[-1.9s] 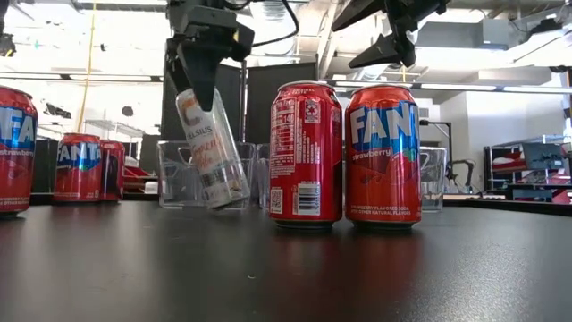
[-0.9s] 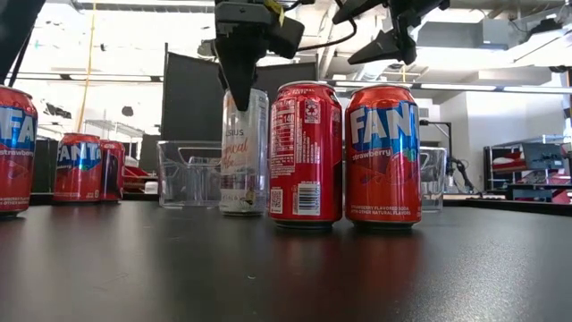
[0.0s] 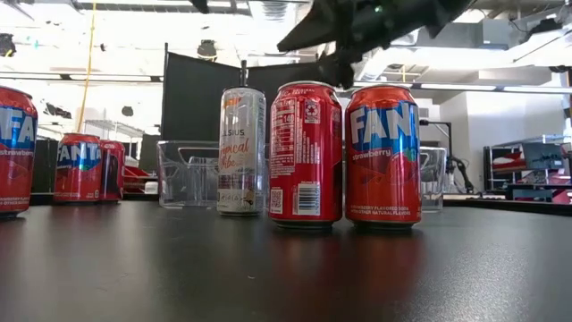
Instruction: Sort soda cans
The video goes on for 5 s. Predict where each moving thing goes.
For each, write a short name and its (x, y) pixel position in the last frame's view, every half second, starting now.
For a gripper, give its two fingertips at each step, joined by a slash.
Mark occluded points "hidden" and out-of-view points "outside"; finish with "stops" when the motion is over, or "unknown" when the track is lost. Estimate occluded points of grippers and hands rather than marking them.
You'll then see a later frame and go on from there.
white Celsius can: (242, 152) (242, 152) (242, 152) (269, 143) (334, 120) (400, 97) hidden hidden hidden hidden hidden
robot's left gripper: (209, 17)/outside (167, 21)/(175, 3) (153, 22)/(160, 3) (150, 26)/(156, 11) (150, 25)/(157, 11) (148, 26)/(160, 11) (155, 29)/(174, 16) (151, 32)/(172, 17) (156, 36)/(175, 23) (195, 25)/(210, 2) outside
robot's right gripper: (280, 47)/(290, 80) (245, 68)/(256, 94) (232, 96)/(243, 118) (240, 95)/(246, 111) (323, 18)/(327, 36) (385, 60)/(392, 67) (390, 115)/(400, 118) (383, 132)/(393, 135) (382, 136)/(396, 140) (380, 127)/(396, 133) (397, 59)/(410, 80)

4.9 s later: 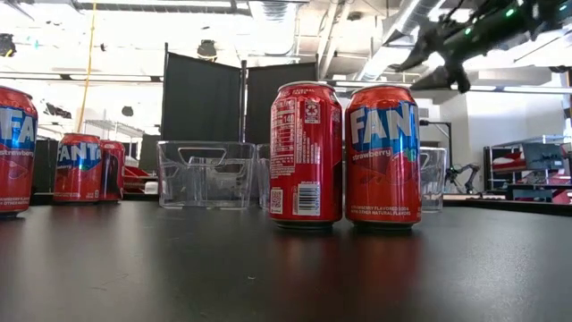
red Coca-Cola can: (306, 156) (306, 156) (306, 156) (306, 156) (302, 123) (298, 90) (291, 99) (282, 136) (283, 151) (283, 166) (283, 174)
robot's left gripper: outside (281, 30)/outside (308, 58)/(308, 21) (306, 131)/(301, 106) (314, 126)/(316, 109) (289, 75)/(291, 54) (281, 80)/(292, 68) (279, 118)/(288, 114) (284, 155)/(290, 155) (282, 153)/(291, 157) (278, 140)/(289, 142)
robot's right gripper: (394, 72)/(409, 89) (399, 24)/(405, 57) (404, 21)/(409, 57) (406, 30)/(413, 64) (405, 32)/(413, 65) (404, 32)/(412, 64) (402, 43)/(410, 71) (390, 66)/(405, 91) (379, 76)/(395, 101) stops

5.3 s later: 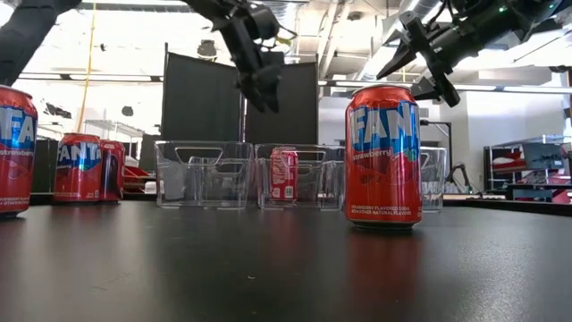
red Coca-Cola can: (106, 171) (106, 171) (106, 171) (106, 171) (106, 171) (106, 171) (106, 171) (112, 172) (119, 172) (135, 147) (152, 120)
robot's left gripper: (265, 112)/(277, 112) (207, 108)/(218, 105) (159, 103)/(178, 105) (111, 124)/(135, 131) (109, 129)/(141, 135) (71, 111)/(111, 129) (88, 128)/(130, 140) (96, 151)/(138, 158) (107, 151)/(137, 156) (119, 147)/(147, 151) (144, 98)/(168, 101)
robot's right gripper: (376, 78)/(392, 102) (376, 78)/(392, 102) (376, 81)/(392, 103) (369, 94)/(384, 117) (356, 93)/(370, 117) (355, 86)/(367, 112) (356, 87)/(367, 112) (356, 86)/(366, 111) (356, 85)/(366, 111) (355, 77)/(365, 107) (355, 74)/(365, 106)

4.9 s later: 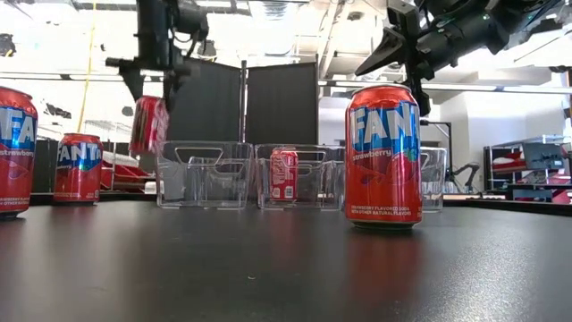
red Coca-Cola can: (148, 127) (164, 91) (184, 71) (201, 107) (286, 148) (290, 153) (294, 159) (298, 165) (297, 165) (297, 161) (300, 129)
robot's left gripper: (142, 108)/(167, 112) (160, 75)/(180, 74) (180, 57)/(199, 46) (205, 87)/(222, 77) (282, 121)/(298, 114) (289, 134)/(306, 130) (285, 103)/(307, 89) (255, 24)/(274, 1) (232, 40)/(250, 21) (226, 41)/(243, 25) (212, 35)/(228, 19)
robot's right gripper: (355, 74)/(365, 106) (347, 53)/(354, 87) outside/(340, 25) (352, 1)/(348, 46) (358, 35)/(359, 74) (364, 45)/(364, 83) (357, 54)/(359, 94) (319, 81)/(323, 113) (291, 123)/(302, 141) (290, 127)/(299, 141) (294, 78)/(302, 97)

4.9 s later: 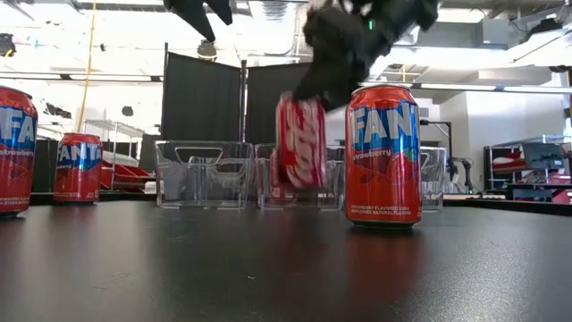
red Coca-Cola can: (301, 143) (293, 74) (316, 125) (311, 173) stops
robot's left gripper: (215, 39)/(231, 25) (197, 16)/outside (188, 16)/(203, 1) (165, 26)/(181, 18) (166, 24)/(183, 19) (168, 23)/(187, 16) (237, 13)/outside (279, 44)/(288, 25) (310, 68)/(318, 44) (315, 64)/(321, 39) (311, 68)/(316, 45)
robot's right gripper: (294, 101)/(302, 117) (291, 35)/(299, 55) (304, 102)/(317, 108) (299, 148)/(313, 152) (297, 149)/(314, 153) (300, 134)/(321, 142) (351, 59)/(368, 81) (480, 20)/(494, 57) outside outside outside

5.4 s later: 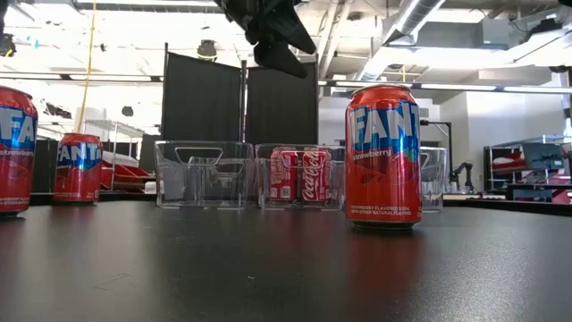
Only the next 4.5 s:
red Coca-Cola can with black graphic: hidden hidden hidden hidden (541, 162) (526, 162) (502, 163) (522, 164) stops
robot's right gripper: outside outside outside outside (526, 116)/(560, 125) (489, 127)/(525, 135) (470, 132)/(494, 144) (486, 136)/(513, 143) (502, 118)/(546, 128) (493, 129)/(540, 138)

